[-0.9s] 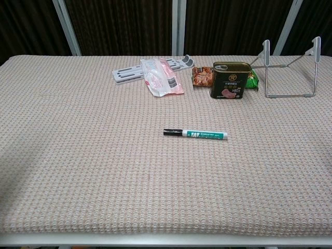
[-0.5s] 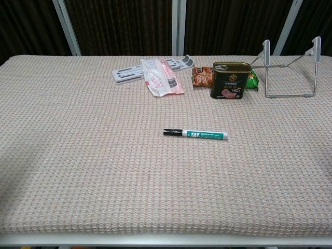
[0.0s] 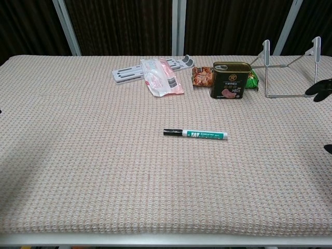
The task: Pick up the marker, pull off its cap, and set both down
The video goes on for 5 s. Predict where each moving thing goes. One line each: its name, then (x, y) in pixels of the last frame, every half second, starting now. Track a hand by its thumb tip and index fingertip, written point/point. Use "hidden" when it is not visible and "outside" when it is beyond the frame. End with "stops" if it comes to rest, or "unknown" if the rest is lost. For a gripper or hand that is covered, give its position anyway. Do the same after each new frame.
green and white marker body: (203, 135) (203, 135) (203, 135) (203, 135) (203, 136) (203, 135) (207, 123) (214, 89) (199, 87) (193, 75) (184, 69)
black marker cap: (173, 132) (173, 132) (173, 132) (173, 132) (172, 134) (173, 136) (176, 123) (179, 88) (164, 86) (158, 74) (149, 68)
left hand: outside outside outside outside outside outside outside (17, 129)/(22, 78) (79, 91)/(81, 50) (110, 85)/(109, 55) (131, 82)/(129, 55)
right hand: (325, 147)/(307, 93) (269, 133)/(253, 106) (232, 135)/(220, 120) (222, 138)/(212, 126) (215, 140)/(206, 131) (214, 139)/(207, 131) (218, 127)/(211, 118) (225, 95)/(217, 85) (211, 93)/(204, 82) (204, 82)/(198, 71) (195, 77)/(189, 65)

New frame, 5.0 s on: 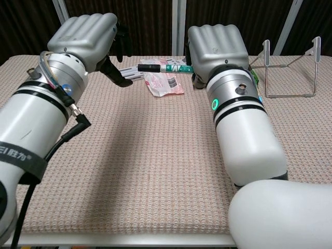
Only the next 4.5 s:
green and white marker body: (184, 69) (174, 71) (175, 72) (171, 75) (170, 77) (170, 77) (182, 78) (202, 103) (213, 124) (212, 131)
black marker cap: (149, 68) (138, 69) (140, 71) (136, 73) (135, 75) (135, 75) (123, 74) (116, 110) (111, 132) (110, 133)
left hand: (131, 82)/(129, 55) (137, 81)/(135, 61) (128, 81)/(125, 66) (131, 79)/(128, 67) (132, 80)/(129, 70) (133, 80)/(130, 70) (120, 79)/(117, 70) (109, 112)/(110, 95) (97, 127)/(99, 100) (88, 119)/(89, 82)
right hand: (195, 77)/(189, 65) (184, 78)/(179, 66) (186, 79)/(180, 68) (182, 82)/(176, 71) (180, 85)/(174, 73) (179, 85)/(174, 73) (195, 85)/(188, 74) (215, 110)/(208, 99) (230, 124)/(222, 107) (234, 122)/(225, 95)

